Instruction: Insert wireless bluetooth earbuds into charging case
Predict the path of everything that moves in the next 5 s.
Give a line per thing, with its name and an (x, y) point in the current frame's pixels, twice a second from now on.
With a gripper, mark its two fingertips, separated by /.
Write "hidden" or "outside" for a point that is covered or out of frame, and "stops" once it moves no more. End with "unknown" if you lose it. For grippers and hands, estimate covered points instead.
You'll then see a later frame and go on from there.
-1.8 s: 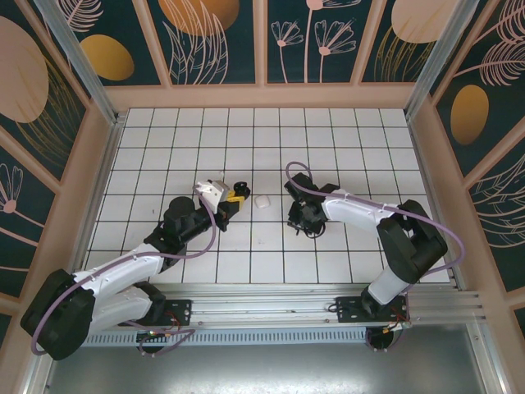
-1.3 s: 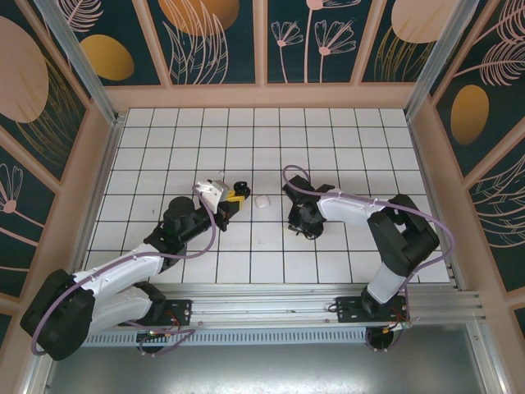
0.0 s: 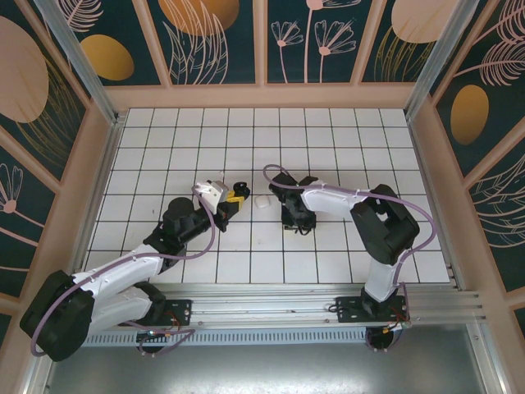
black charging case: (241, 190) (241, 191) (242, 191) (243, 191) (246, 186) (249, 181) hidden hidden hidden hidden hidden
robot's left gripper: (239, 195)/(239, 196) (239, 196)/(240, 196) (240, 196)/(240, 197) (240, 195)/(241, 195) (243, 195)/(244, 196) (248, 186)/(249, 186) (251, 184)/(252, 184) stops
robot's right gripper: (291, 226)/(300, 227) (288, 221)/(297, 224) (292, 223)/(297, 224) (292, 217)/(294, 218) (274, 179)/(275, 179) (262, 164)/(264, 164) (251, 162)/(253, 162) (251, 166)/(253, 166) (251, 167)/(253, 167) stops

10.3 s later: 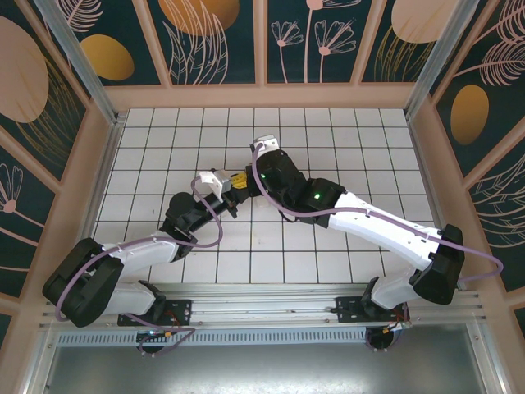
robot's left gripper: (252, 177)/(253, 178) (253, 176)/(254, 177) (252, 174)/(253, 175) (245, 166)/(246, 167) (244, 163)/(245, 164) stops
robot's right gripper: (250, 165)/(252, 164) (251, 164)/(253, 163) (250, 162)/(252, 161) (245, 154)/(247, 154) (241, 150)/(243, 150) (239, 151)/(241, 150) (243, 150)/(245, 150) stops

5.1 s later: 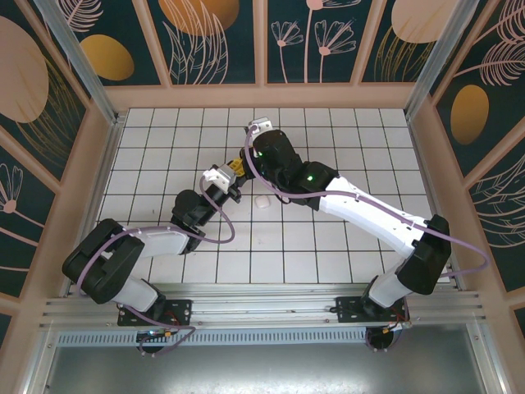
black charging case: hidden (248, 159) (254, 165) (259, 168) (246, 162) (242, 159) (238, 151) (237, 149) hidden hidden hidden
robot's left gripper: (247, 161)/(248, 161) (247, 161)/(248, 162) (253, 164)/(254, 164) (255, 169)/(256, 170) (244, 167)/(245, 168) (240, 164)/(240, 165) (236, 156)/(237, 157) (239, 149)/(239, 150) (246, 151)/(246, 151) stops
robot's right gripper: (246, 148)/(248, 147) (246, 149)/(247, 148) (250, 151)/(252, 150) (251, 153)/(252, 152) (260, 145)/(262, 144) (263, 142)/(264, 141) (248, 150)/(249, 149) (247, 131)/(248, 131) (247, 133)/(248, 133) (246, 137)/(247, 137) (248, 139)/(249, 138)

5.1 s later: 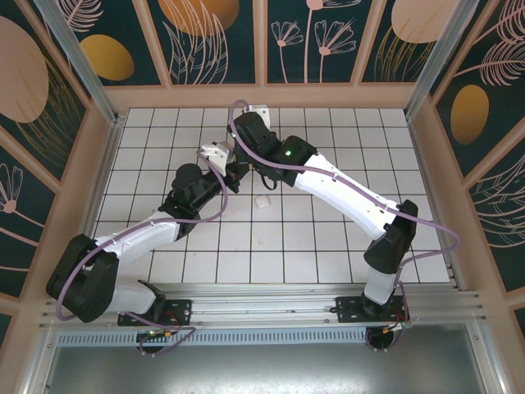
black charging case: hidden hidden hidden hidden hidden hidden hidden (262, 163) (254, 169) (246, 174) (238, 180)
robot's left gripper: (248, 154)/(249, 154) (251, 156)/(252, 157) (252, 162)/(253, 162) (254, 163)/(254, 163) (257, 163)/(258, 164) (260, 166)/(260, 166) (261, 168)/(262, 168) (262, 166)/(262, 166) (254, 159)/(254, 160) (242, 175)/(243, 175) (237, 183)/(237, 184)
robot's right gripper: (248, 139)/(249, 138) (250, 142)/(252, 142) (250, 149)/(252, 149) (252, 149)/(255, 149) (255, 150)/(258, 150) (259, 152)/(261, 152) (259, 156)/(260, 156) (262, 152)/(263, 152) (283, 146)/(284, 146) (299, 199)/(300, 199) (296, 220)/(300, 221)

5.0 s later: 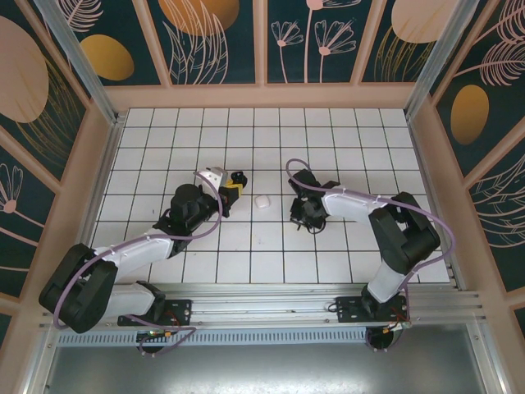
black charging case: (238, 180) (240, 182) (249, 186) (254, 188) (254, 188) (254, 188) (254, 188) (254, 188) (253, 188) (255, 186) (257, 183)
robot's left gripper: (237, 183)/(237, 184) (238, 185)/(239, 185) (250, 190)/(250, 190) (252, 191)/(253, 191) (252, 191)/(253, 191) (252, 191)/(253, 191) (252, 191)/(253, 191) (252, 191)/(253, 191) (252, 191)/(252, 192) (250, 191)/(250, 191) (257, 182)/(258, 183)
robot's right gripper: (296, 220)/(300, 221) (291, 210)/(301, 213) (300, 223)/(305, 226) (298, 223)/(301, 225) (298, 225)/(301, 227) (295, 220)/(299, 222) (293, 206)/(300, 209) (288, 216)/(295, 216) (290, 219)/(296, 219) (297, 216)/(299, 216) (289, 164)/(289, 164)

